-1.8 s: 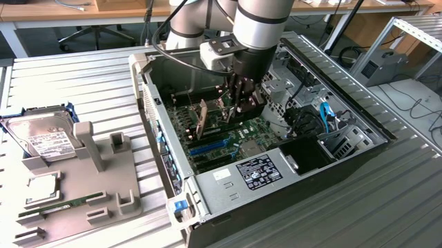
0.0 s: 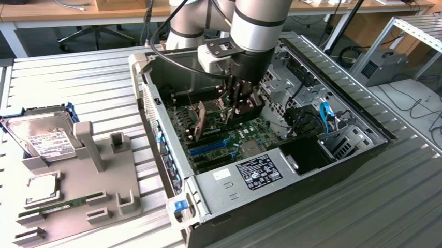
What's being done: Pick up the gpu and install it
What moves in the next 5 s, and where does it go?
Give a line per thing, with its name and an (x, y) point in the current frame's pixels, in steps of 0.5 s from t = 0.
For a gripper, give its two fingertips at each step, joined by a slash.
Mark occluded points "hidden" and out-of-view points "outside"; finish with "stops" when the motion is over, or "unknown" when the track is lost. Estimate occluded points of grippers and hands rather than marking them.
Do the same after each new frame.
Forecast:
graphics card with metal bracket: (230, 116) (228, 117) (227, 118) (227, 119) (225, 120) (225, 121) (224, 121) (224, 123) stops
gripper: (232, 110)/(235, 115) (230, 111)/(234, 116) (229, 112)/(233, 117) (229, 112)/(232, 118) (228, 113)/(231, 118) (227, 114)/(230, 119) (226, 115)/(230, 120) (226, 115)/(229, 121) stops

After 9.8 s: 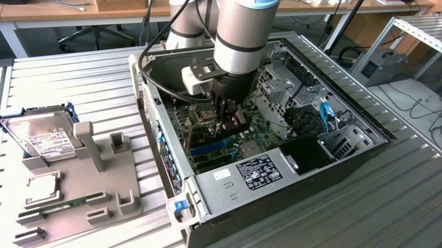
graphics card with metal bracket: (218, 132) (217, 132) (216, 132) (215, 132) (212, 133) (209, 134) (209, 136) stops
gripper: (220, 124)/(223, 130) (219, 124)/(222, 130) (219, 125)/(222, 130) (218, 125)/(221, 131) (215, 126)/(219, 131) (210, 127)/(214, 133) (207, 131)/(210, 137) (207, 133)/(210, 139) (206, 132)/(211, 141) (207, 124)/(212, 134) (211, 125)/(214, 131)

